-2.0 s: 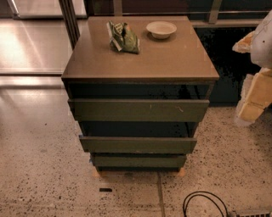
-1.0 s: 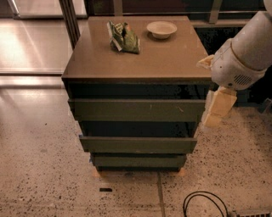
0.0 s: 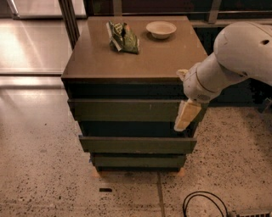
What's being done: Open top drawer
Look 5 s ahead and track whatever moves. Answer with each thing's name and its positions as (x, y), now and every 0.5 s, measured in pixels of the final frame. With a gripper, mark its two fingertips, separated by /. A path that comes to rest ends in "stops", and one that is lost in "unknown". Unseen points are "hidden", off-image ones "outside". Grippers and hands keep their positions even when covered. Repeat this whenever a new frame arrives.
robot gripper: (177, 72)/(178, 130) (176, 74)/(177, 130) (175, 77)/(174, 132) (171, 85)/(171, 136) (166, 97)/(166, 143) (164, 95)/(163, 141) (159, 94)/(159, 139) (159, 95)/(158, 140) (159, 97)/(158, 142) stops

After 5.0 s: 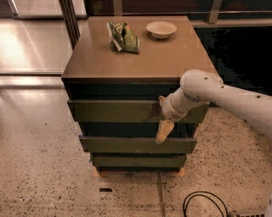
green top drawer: (139, 111) (138, 112) (139, 114) (139, 114) (139, 116) (139, 119) stops
robot gripper: (159, 97)/(158, 142) (153, 100)/(156, 146) (146, 103)/(152, 149) (147, 102)/(152, 149) (146, 106)/(151, 153) (145, 111)/(151, 160) (145, 113)/(150, 162) (145, 111)/(149, 161) (143, 108)/(149, 158) (141, 104)/(148, 154) (138, 100)/(147, 150)

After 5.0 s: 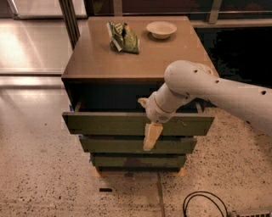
green top drawer: (139, 119) (139, 119) (139, 119) (139, 121) (139, 128) stops
robot gripper: (138, 100)/(147, 150) (141, 104)/(150, 150) (146, 108)/(153, 154) (147, 112)/(155, 160) (146, 123)/(153, 172) (145, 125)/(153, 178) (142, 127)/(152, 183) (146, 128)/(154, 181) (142, 135)/(152, 192) (142, 134)/(152, 191) (144, 131)/(153, 188)

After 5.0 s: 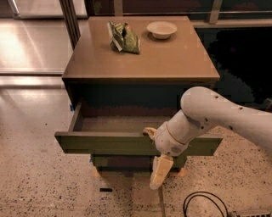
green top drawer: (139, 130) (139, 130) (139, 130) (139, 130) (138, 130) (138, 131) (139, 135) (139, 135) (139, 135) (138, 136) (138, 138)
robot gripper: (144, 131)/(153, 188) (144, 130)/(154, 187) (146, 129)/(156, 183) (147, 124)/(157, 177) (148, 125)/(156, 177) (149, 130)/(156, 183) (148, 137)/(156, 191) (147, 137)/(155, 191) (146, 137)/(154, 192) (142, 140)/(152, 197) (142, 143)/(152, 203)

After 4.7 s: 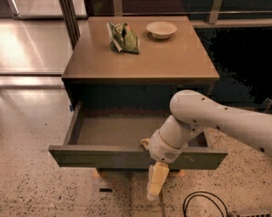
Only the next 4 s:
green top drawer: (138, 137) (138, 138) (139, 139) (138, 140) (138, 142) (138, 144) (138, 148) (138, 150) (138, 150)
robot gripper: (141, 142)/(151, 199) (142, 144)/(153, 205) (143, 147)/(154, 211) (142, 148)/(154, 214) (140, 152)/(154, 215) (139, 157)/(155, 215) (143, 166)/(160, 215) (145, 171)/(163, 215) (144, 169)/(160, 215)

